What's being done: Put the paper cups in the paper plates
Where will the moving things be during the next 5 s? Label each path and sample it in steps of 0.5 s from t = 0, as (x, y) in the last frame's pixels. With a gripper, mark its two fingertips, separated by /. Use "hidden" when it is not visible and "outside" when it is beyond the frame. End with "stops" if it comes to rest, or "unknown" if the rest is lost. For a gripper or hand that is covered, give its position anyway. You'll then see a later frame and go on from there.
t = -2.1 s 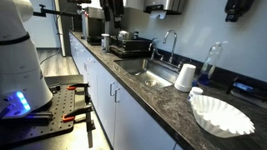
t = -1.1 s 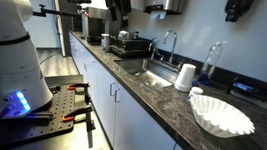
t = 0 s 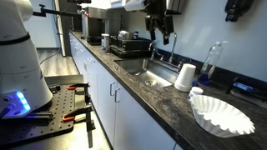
stack of white paper cups: (185, 78) (185, 78) (185, 78) (185, 78) (185, 78) (185, 78) (185, 78) (185, 77) (189, 74) (197, 67) (205, 66)
gripper: (166, 43)/(154, 40) (173, 49)/(161, 46) (172, 52)/(161, 48) (179, 62)/(169, 56) (191, 69)/(180, 63) (197, 71)/(187, 65) (196, 72)/(190, 68) (197, 71)/(190, 68) (201, 68)/(194, 65) (209, 58)/(201, 56) (219, 54)/(210, 53)

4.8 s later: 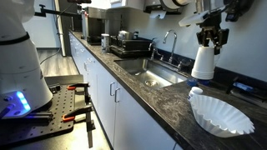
stack of white paper cups: (204, 64) (207, 68) (212, 74) (212, 82) (212, 90) (213, 94) (214, 99) (215, 102) (216, 104) stops
white fluted paper plate: (222, 116) (222, 116) (222, 116) (222, 116) (222, 116) (219, 115) (216, 114) stops
gripper: (217, 54)/(208, 53) (220, 57)/(210, 57) (226, 62)/(215, 62) (230, 72)/(218, 71) (231, 79)/(221, 76) (230, 89)/(221, 85) (235, 96)/(227, 90) (232, 96)/(227, 89) (233, 97)/(228, 90) (239, 94)/(230, 83) (232, 76)/(223, 67)

